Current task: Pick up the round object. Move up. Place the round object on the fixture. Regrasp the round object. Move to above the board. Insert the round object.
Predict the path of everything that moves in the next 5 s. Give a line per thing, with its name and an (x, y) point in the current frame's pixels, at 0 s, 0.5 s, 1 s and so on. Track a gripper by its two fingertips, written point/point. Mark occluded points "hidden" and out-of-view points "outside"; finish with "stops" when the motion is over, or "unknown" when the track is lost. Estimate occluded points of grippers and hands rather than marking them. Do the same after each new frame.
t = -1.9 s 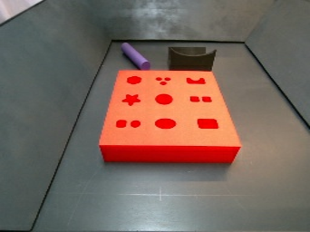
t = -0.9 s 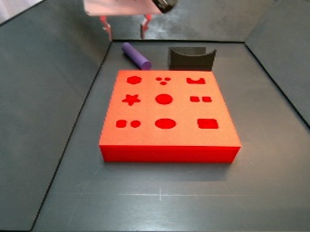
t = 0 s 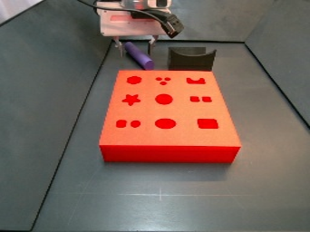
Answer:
purple cylinder: (139, 56) (137, 56) (138, 56) (138, 55) (138, 45) (138, 29) (138, 12) (140, 2) (154, 10) (169, 11) (184, 5)
gripper: (149, 55)/(124, 57) (144, 58)/(130, 59) (143, 57)/(132, 58) (144, 57)/(133, 58) (144, 49)/(132, 49) (144, 34)/(132, 35) (143, 14)/(130, 15) (147, 5)/(133, 5) (163, 13)/(149, 13) (177, 16)/(163, 17) (191, 10)/(177, 11)

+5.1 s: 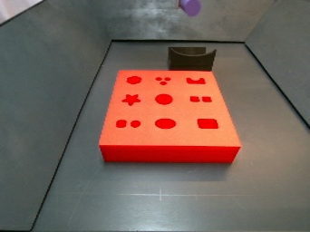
purple cylinder: (187, 3) (194, 1) (196, 1) (196, 11) (195, 37) (194, 41) (194, 46) (193, 50) stops
gripper: (194, 8)/(179, 9) (205, 7)/(190, 8) (205, 6)/(190, 7) (203, 20)/(188, 20) (200, 47)/(187, 47) (200, 56)/(187, 55) (209, 54)/(180, 53) (215, 32)/(183, 31) (223, 10)/(188, 8) outside outside

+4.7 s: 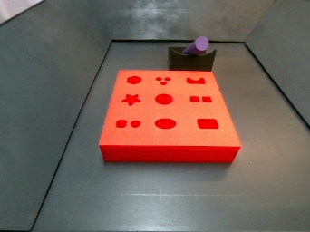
purple cylinder: (193, 50) (193, 50) (193, 50) (193, 50) (193, 50) (193, 50) (193, 50) (193, 50) (195, 42) (196, 31) hidden
gripper: outside outside outside outside outside outside (218, 9)/(184, 8) (214, 34)/(182, 34) (203, 47)/(189, 47) (205, 29)/(189, 29) (205, 4)/(188, 2)

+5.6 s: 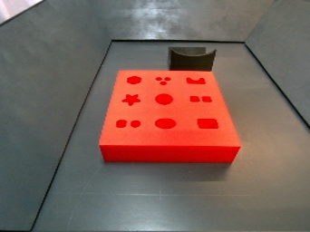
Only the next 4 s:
purple cylinder: hidden hidden (158, 1) (155, 4) (161, 20) (167, 35) (173, 51) (170, 65) (167, 79)
gripper: outside outside outside outside outside (195, 8)/(169, 5) (189, 34)/(166, 32) (182, 46)/(161, 44) (180, 64)/(160, 62)

